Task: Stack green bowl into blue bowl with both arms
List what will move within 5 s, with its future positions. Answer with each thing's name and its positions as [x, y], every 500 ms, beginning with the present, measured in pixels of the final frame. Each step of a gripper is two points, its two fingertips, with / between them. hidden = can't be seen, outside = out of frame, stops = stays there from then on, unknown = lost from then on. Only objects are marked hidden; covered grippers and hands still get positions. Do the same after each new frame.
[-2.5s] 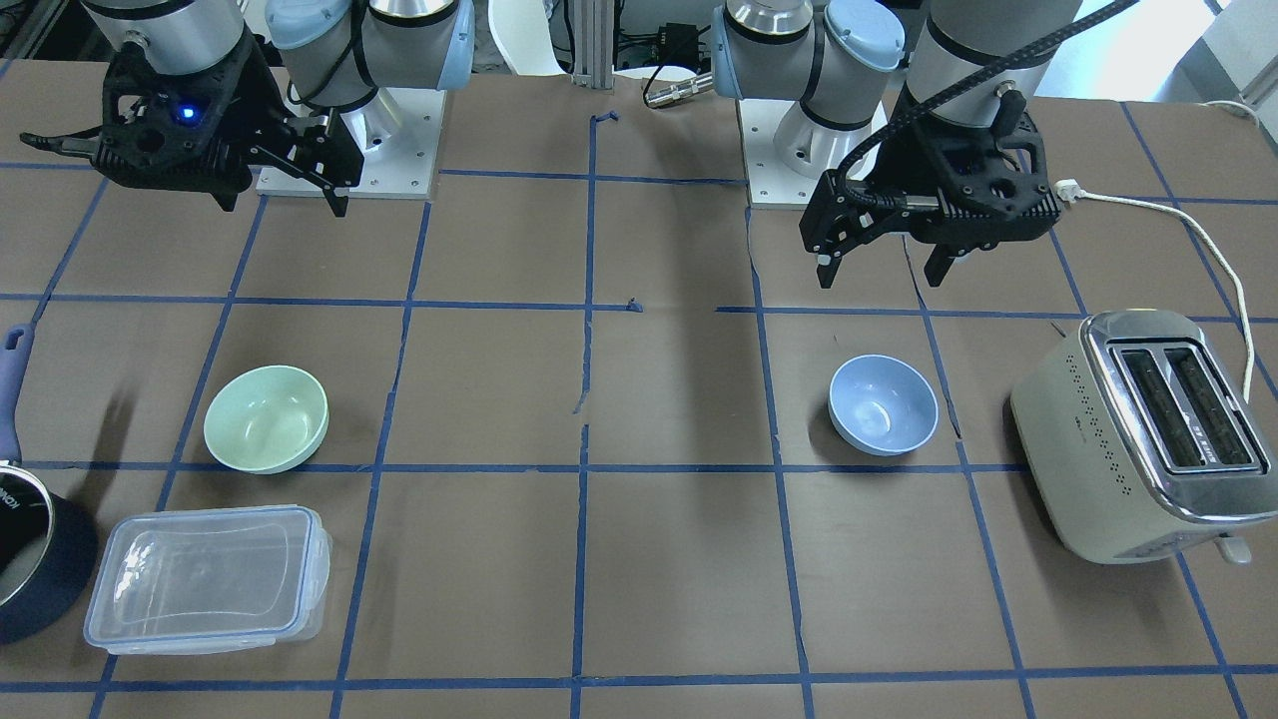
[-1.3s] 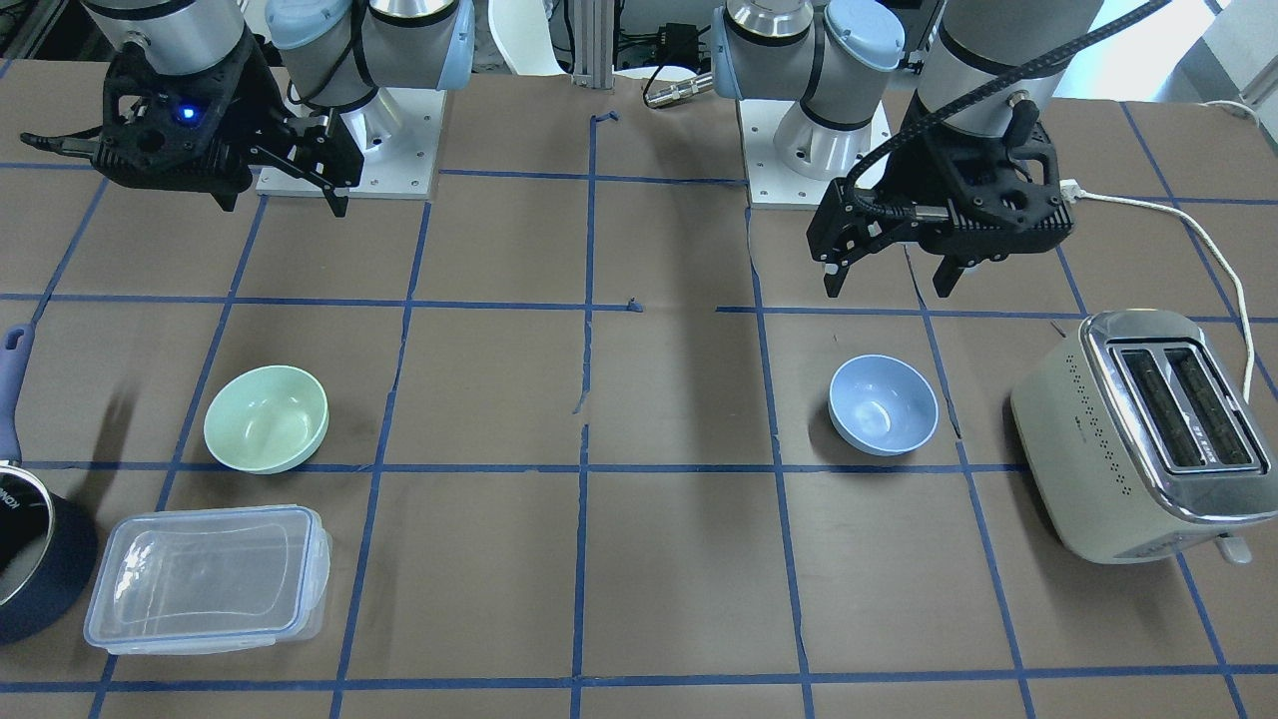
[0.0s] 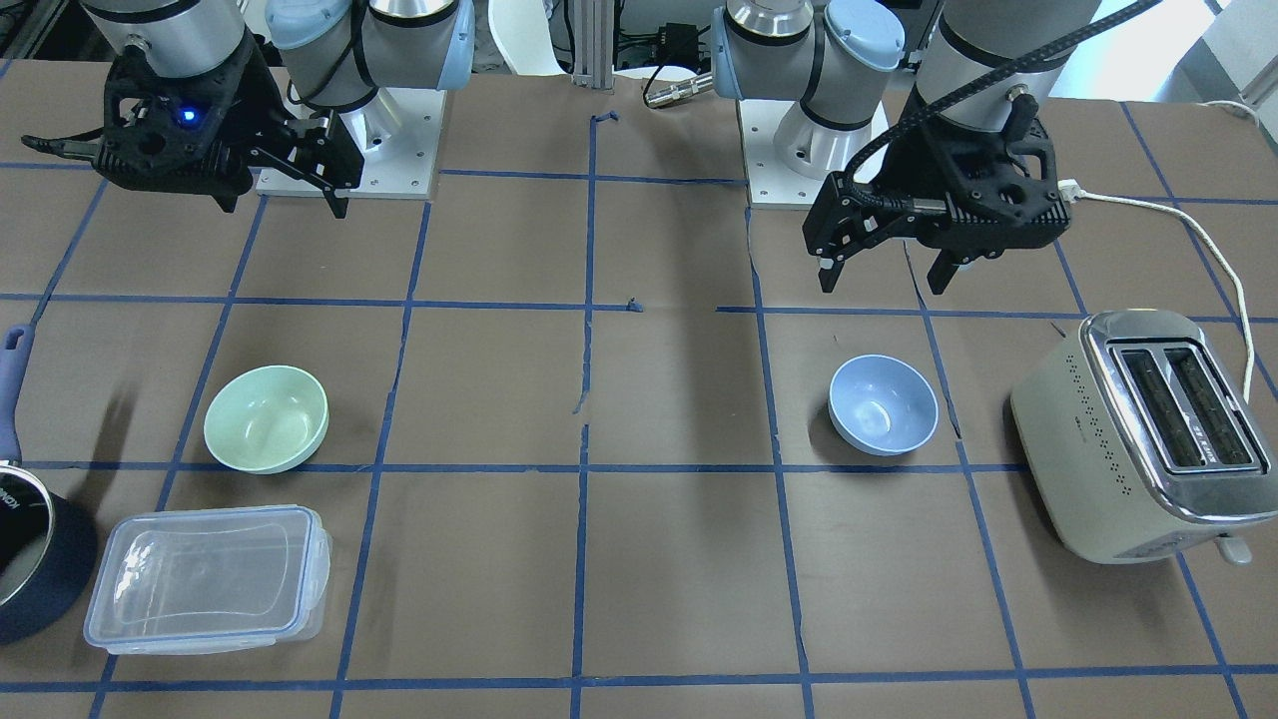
green bowl: [266, 419] [266, 419] [266, 419] [266, 419] [266, 419] [266, 419] [266, 419] [266, 419] [262, 419] [247, 418] [232, 416]
blue bowl: [883, 405] [883, 405] [883, 405] [883, 405] [883, 405] [876, 405] [859, 403] [789, 405] [655, 419] [627, 447] [600, 475]
robot's left gripper: [933, 282]/[833, 284] [933, 283]/[833, 285] [954, 290]/[857, 290] [1015, 347]/[937, 344] [984, 375]/[916, 375] [962, 395]/[909, 393] [929, 393]/[925, 393] [847, 403]/[843, 403] [690, 414]/[687, 414] [625, 454]/[621, 454] [639, 476]/[636, 476]
robot's right gripper: [341, 213]/[239, 207] [338, 219]/[236, 213] [338, 220]/[235, 214] [339, 220]/[238, 214] [344, 232]/[243, 226] [342, 290]/[247, 283] [355, 367]/[270, 360] [355, 408]/[279, 400] [358, 418]/[286, 409] [326, 422]/[302, 418] [296, 430]/[292, 430]

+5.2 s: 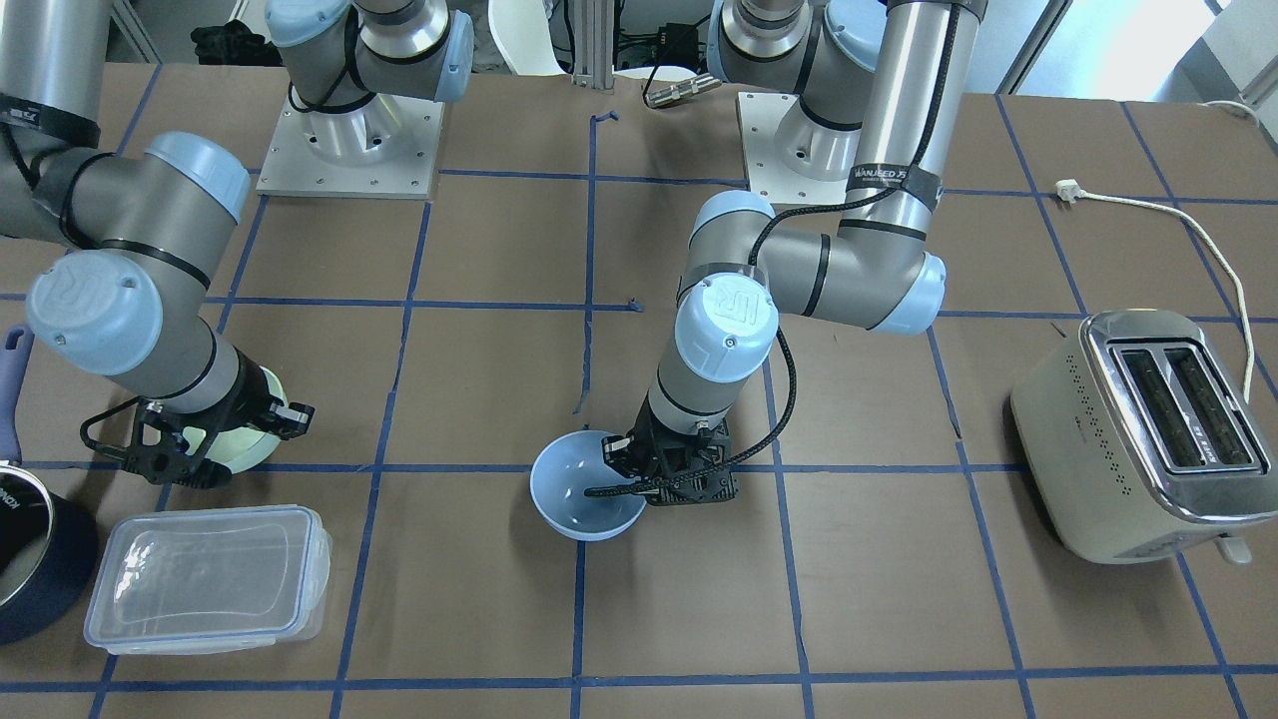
green bowl: [226, 415] [237, 411] [273, 412] [373, 427] [474, 442] [527, 453] [556, 460] [575, 468] [575, 475] [575, 482] [575, 485]
robot's left gripper: [644, 478]/[640, 478] [631, 474]/[626, 474] [668, 474]/[623, 477] [809, 422]/[729, 419] [887, 292]/[789, 285] [908, 275]/[809, 271] stops
robot's right gripper: [288, 432]/[284, 431] [284, 427]/[279, 426] [322, 425]/[318, 424] [414, 429]/[409, 427] [544, 457]/[540, 456] [604, 478]/[600, 477] [632, 480]/[628, 478] [640, 474]/[635, 473] [649, 487]/[605, 475] [616, 480]/[531, 459] [522, 447]/[431, 423]

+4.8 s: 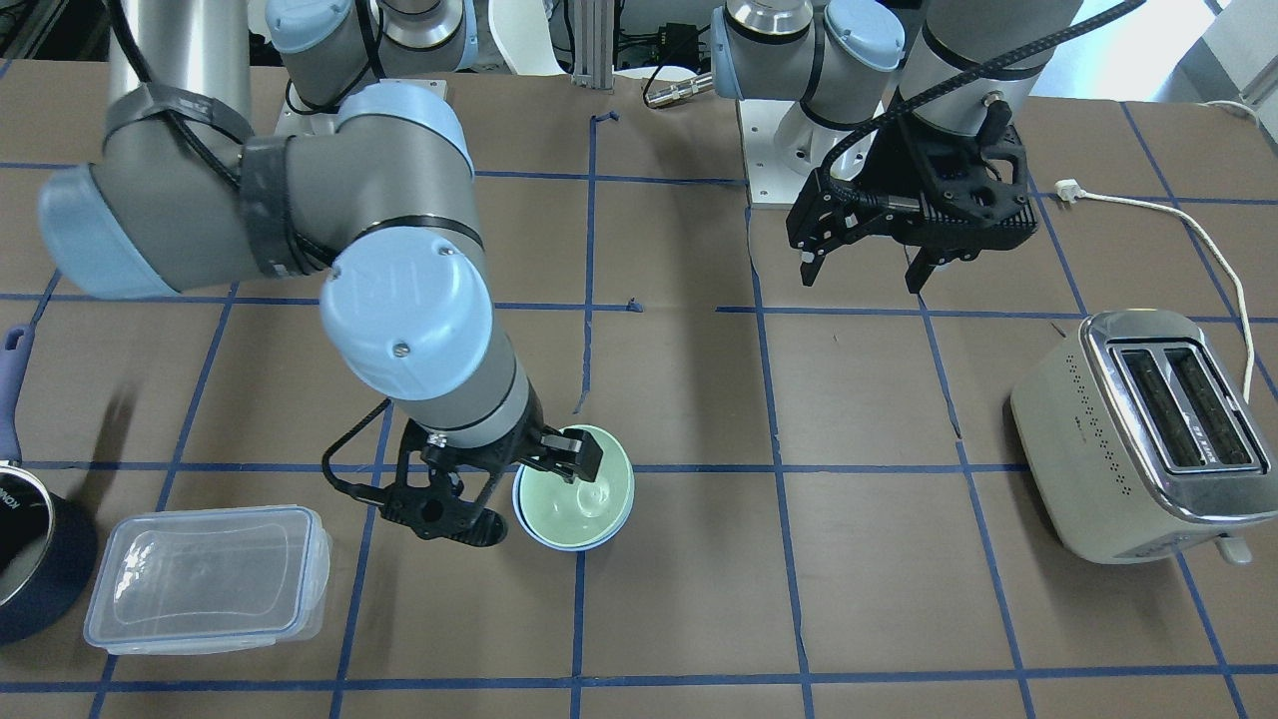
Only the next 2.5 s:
robot's left gripper: [910, 281]/[814, 279] [918, 281]/[821, 280] [940, 284]/[844, 286] stops
robot's right gripper: [573, 470]/[485, 447] [454, 404]/[357, 383] [379, 337]/[269, 324] [358, 313]/[246, 299] [344, 268]/[232, 251] [349, 230]/[242, 214]

